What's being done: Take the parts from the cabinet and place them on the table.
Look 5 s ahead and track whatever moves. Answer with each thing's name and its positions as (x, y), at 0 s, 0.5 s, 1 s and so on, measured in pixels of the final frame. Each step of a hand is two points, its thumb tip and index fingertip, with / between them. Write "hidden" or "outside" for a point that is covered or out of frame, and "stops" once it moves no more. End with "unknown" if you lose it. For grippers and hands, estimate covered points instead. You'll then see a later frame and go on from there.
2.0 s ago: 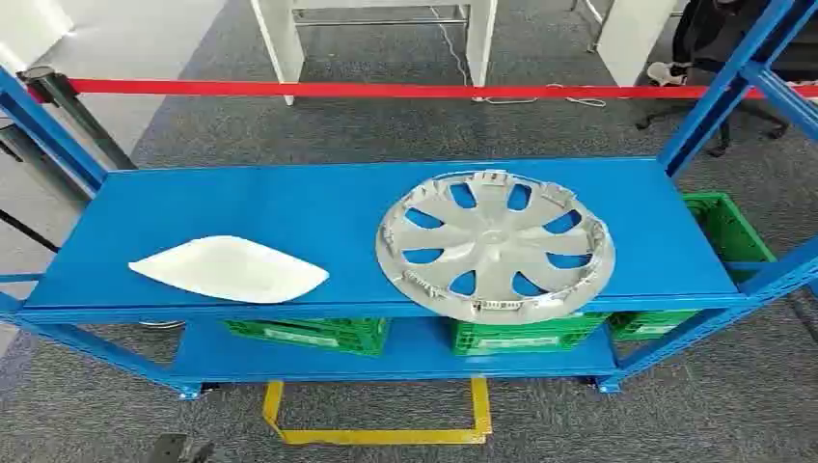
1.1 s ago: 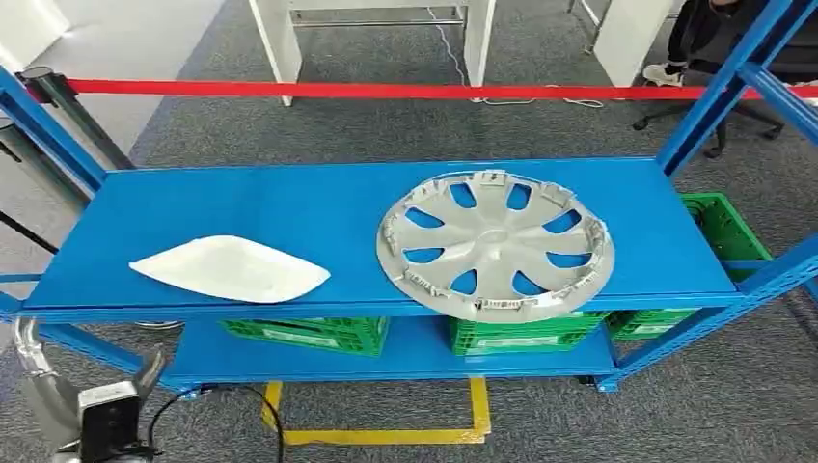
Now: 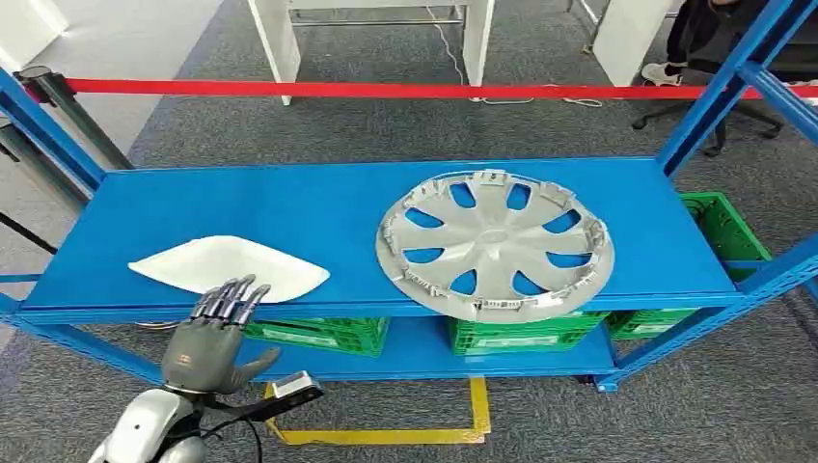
left robot hand: (276, 352)/(267, 285) (270, 335)/(267, 271) (267, 329)/(271, 266) (264, 319)/(268, 256) (256, 317)/(258, 254) (249, 315)/(248, 251) (248, 315)/(243, 250) (241, 312)/(234, 247) (231, 303)/(219, 240) (234, 301)/(224, 235) (242, 298)/(235, 235)

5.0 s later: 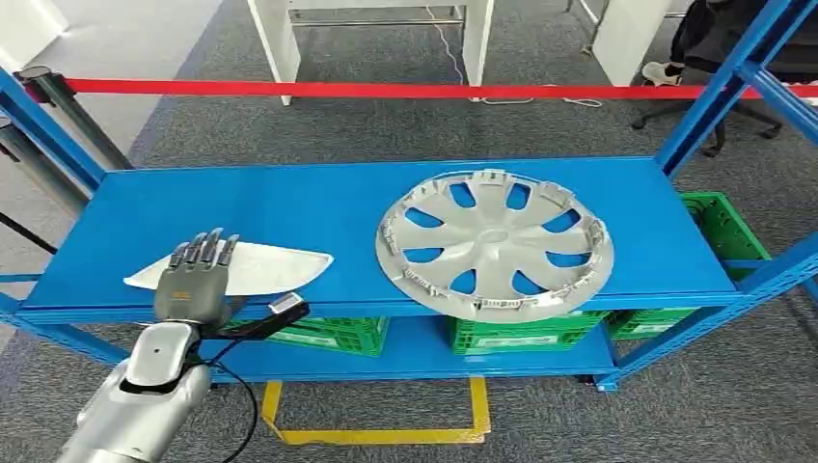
white curved mirror cover: (230, 270) (223, 264) (224, 261) (230, 260) (231, 261) (208, 276) (185, 290) (108, 318) (29, 339) (16, 329) (69, 341)
left robot hand: (242, 298)/(235, 235) (237, 293)/(238, 258) (234, 291)/(232, 270) (232, 292)/(221, 274) (225, 297)/(207, 282) (201, 320)/(180, 306) (177, 343)/(154, 329) (109, 373)/(75, 359) (37, 401)/(2, 388) (13, 407)/(5, 401) (66, 401)/(31, 391)

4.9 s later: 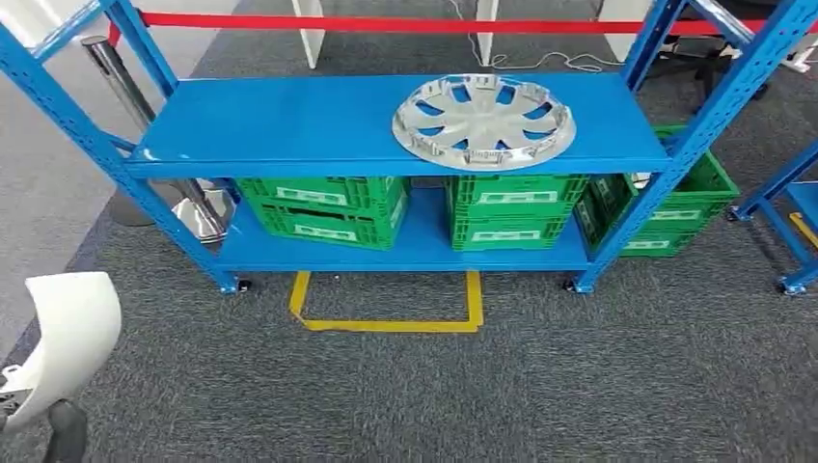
white curved mirror cover: (64, 343) (89, 335) (97, 331) (96, 327) (120, 321) (141, 313) (98, 310) (87, 306) (86, 314) (91, 320) (100, 325)
left robot hand: (61, 403)/(26, 394) (85, 391)/(51, 380) (96, 383)/(58, 374) (102, 376)/(57, 368) (124, 367)/(77, 356) (143, 359)/(97, 348) (115, 356)/(60, 353) (108, 351)/(50, 353) (102, 358)/(46, 357) (104, 362)/(49, 362) (111, 367)/(57, 357)

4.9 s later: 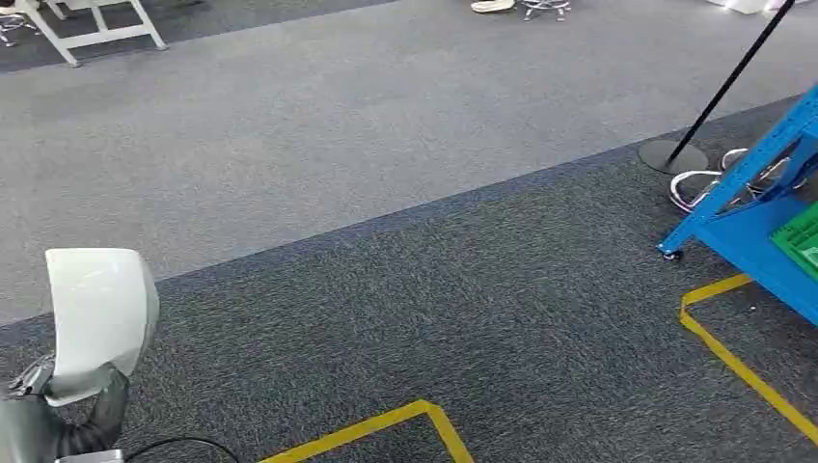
white curved mirror cover: (100, 324) (100, 329) (107, 325) (93, 327) (82, 326) (73, 329) (80, 324) (51, 320) (26, 317) (15, 317) (13, 319)
left robot hand: (111, 366)/(56, 357) (111, 371)/(58, 359) (112, 367)/(65, 357) (104, 370)/(52, 362) (96, 366)/(41, 361) (87, 365)/(32, 359) (93, 359)/(40, 353) (69, 358)/(18, 356) (42, 357)/(0, 359) (12, 360)/(0, 361) (7, 364)/(0, 363)

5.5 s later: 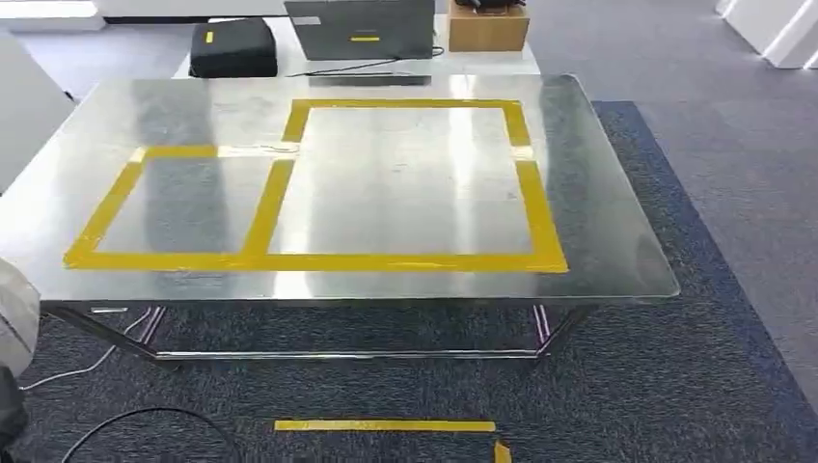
white curved mirror cover: (10, 320) (16, 309) (19, 292) (21, 286) (25, 287) (36, 286) (46, 284) (72, 285) (112, 277) (139, 269) (162, 262)
left robot hand: (3, 368)/(0, 366) (18, 356)/(0, 353) (29, 334)/(0, 333) (32, 325)/(0, 324) (37, 326)/(0, 323) (47, 324)/(2, 321) (58, 323)/(4, 319) (76, 321)/(26, 314) (119, 300)/(94, 286) (152, 285)/(138, 269) (181, 275)/(173, 257)

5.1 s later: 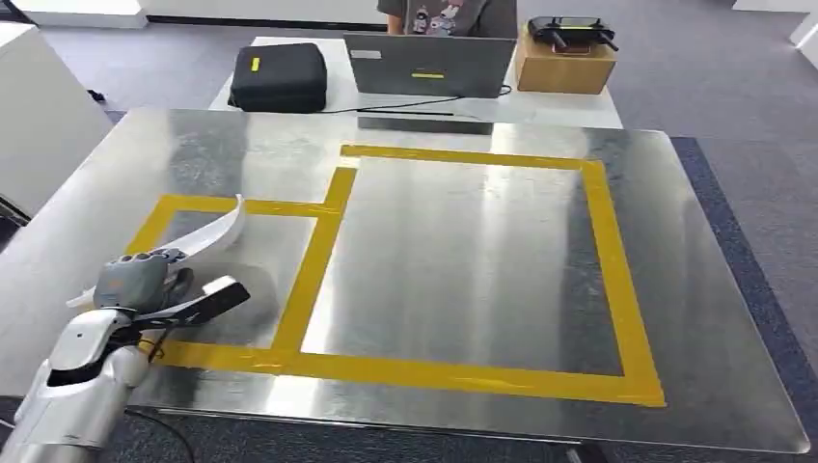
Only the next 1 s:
left robot hand: (187, 272)/(180, 255) (207, 295)/(168, 253) (228, 318)/(157, 252)

